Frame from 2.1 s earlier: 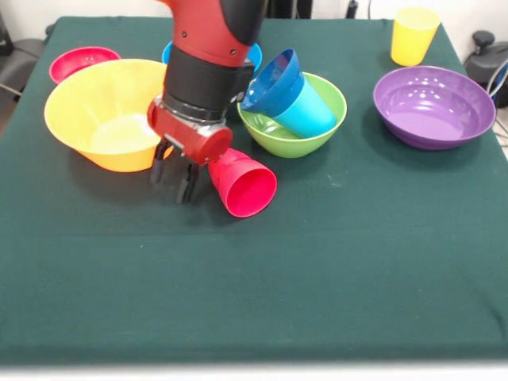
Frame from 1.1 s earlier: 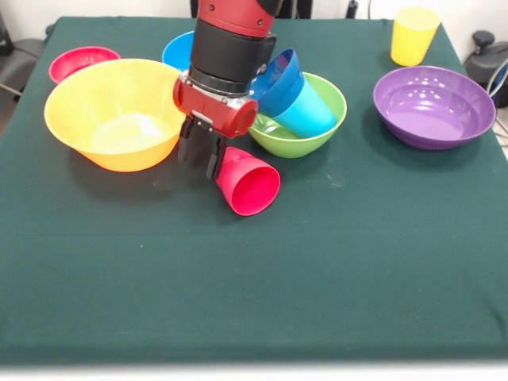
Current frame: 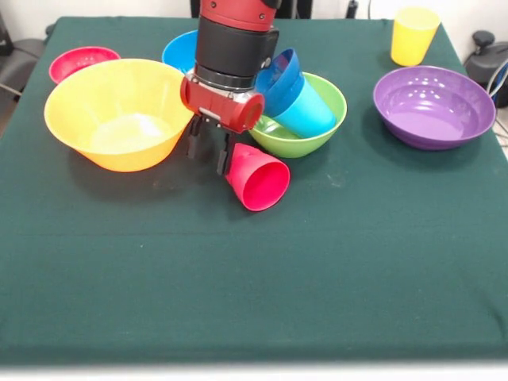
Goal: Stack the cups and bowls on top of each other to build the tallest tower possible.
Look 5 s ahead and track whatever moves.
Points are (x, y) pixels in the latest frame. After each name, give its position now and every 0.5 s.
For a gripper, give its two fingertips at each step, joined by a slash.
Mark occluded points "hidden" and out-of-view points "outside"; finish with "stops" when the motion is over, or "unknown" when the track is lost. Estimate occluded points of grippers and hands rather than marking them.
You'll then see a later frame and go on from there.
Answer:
large yellow bowl: (120, 114) (120, 114) (119, 114) (109, 108) (98, 98) (94, 89) (92, 85) (91, 84) (90, 83) (92, 87) (95, 94)
small pink-red bowl: (86, 75) (86, 75) (86, 74) (82, 68) (77, 59) (73, 52) (71, 48) stops
robot gripper: (190, 157)/(222, 174) (188, 153)/(219, 169) (178, 147)/(210, 161) (148, 147)/(179, 160) (129, 146)/(159, 159) (131, 145)/(162, 158) (136, 146)/(167, 157) (129, 122)/(161, 134) (106, 94)/(136, 107) (97, 98)/(126, 109) (110, 118)/(140, 127)

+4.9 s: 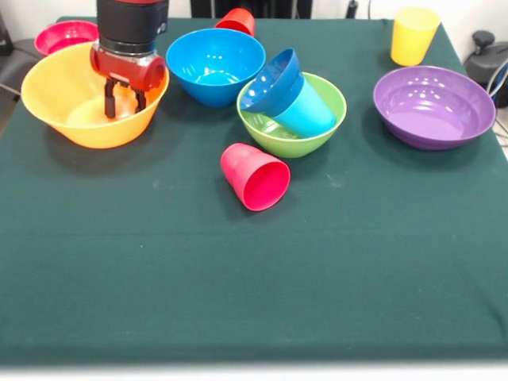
large yellow bowl: (95, 94) (92, 97) (90, 104) (90, 113) (90, 113) (90, 113) (90, 113) (90, 113) (91, 112) (95, 110) (108, 101)
robot gripper: (110, 117)/(141, 127) (107, 121)/(138, 131) (103, 128)/(135, 138) (101, 135)/(133, 147) (90, 115)/(122, 126) (84, 107)/(118, 120) (109, 109)/(143, 120) (131, 112)/(166, 121) (147, 119)/(180, 127) (157, 130)/(189, 138) (158, 144)/(189, 152)

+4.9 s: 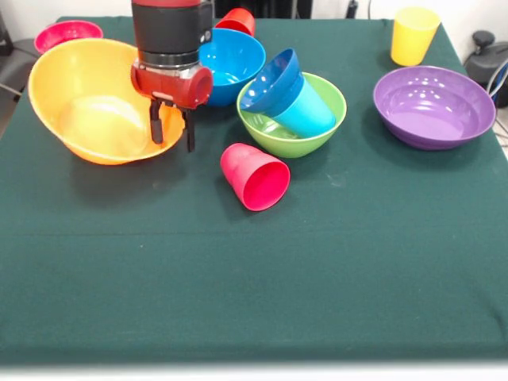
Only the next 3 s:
large yellow bowl: (106, 102) (115, 98) (117, 98) (114, 98) (94, 111) (112, 108) (108, 106)
robot gripper: (158, 143)/(190, 152) (160, 148)/(184, 156) (162, 148)/(186, 155) (161, 148)/(185, 155) (152, 115)/(165, 119) (160, 84)/(173, 90) (139, 74)/(151, 81)

